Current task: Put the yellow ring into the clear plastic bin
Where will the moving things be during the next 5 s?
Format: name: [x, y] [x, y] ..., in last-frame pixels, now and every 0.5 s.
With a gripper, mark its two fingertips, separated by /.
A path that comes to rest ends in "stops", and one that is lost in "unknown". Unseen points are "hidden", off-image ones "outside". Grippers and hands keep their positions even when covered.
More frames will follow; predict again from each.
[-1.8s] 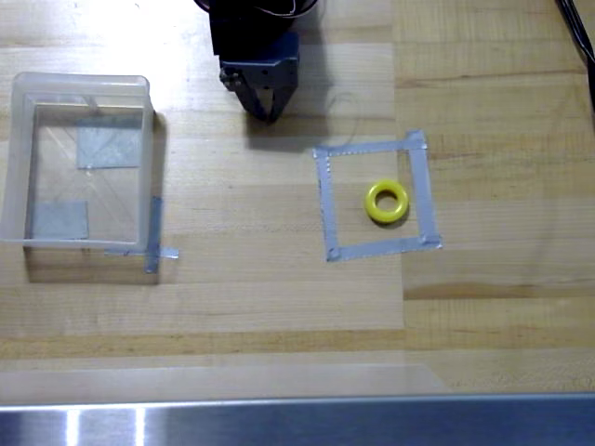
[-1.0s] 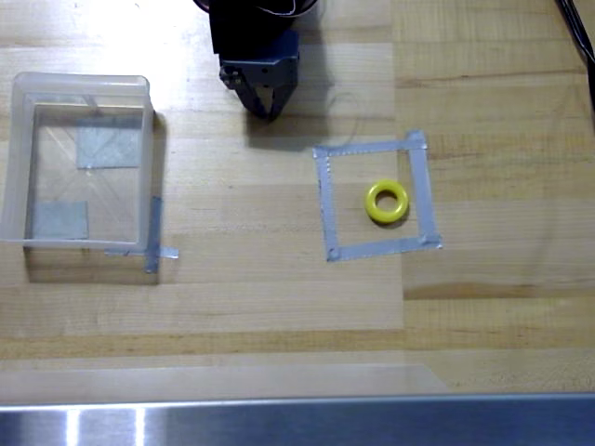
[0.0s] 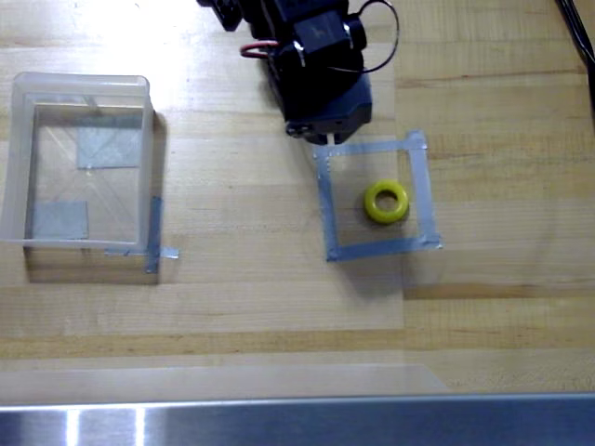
yellow ring: [386, 201] [386, 201] [386, 201] [385, 200] [383, 194] [384, 191] [384, 188] [335, 180] [209, 162] [84, 144] [107, 158]
gripper: [330, 139]/[328, 139] [399, 166]/[362, 171] [389, 192]/[336, 196] [385, 203]/[332, 205] [372, 193]/[319, 194] [374, 190]/[327, 192] [373, 188]/[368, 188] [374, 186]/[368, 186] [213, 183]/[208, 181] [81, 142]/[77, 138] [102, 156]/[98, 152]

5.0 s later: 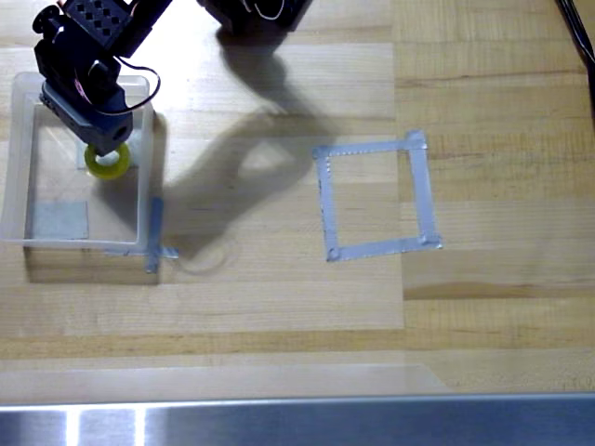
yellow ring: [107, 158] [96, 160] [91, 157] stops
gripper: [102, 156]/[98, 152] [91, 159]/[88, 155] [83, 153]/[80, 149] [89, 161]/[72, 141] [93, 193]/[69, 174] [200, 172]/[198, 172] [252, 117]/[252, 117] [253, 117]/[253, 117] [259, 106]/[259, 106] [268, 105]/[267, 105] [256, 105]/[256, 105]

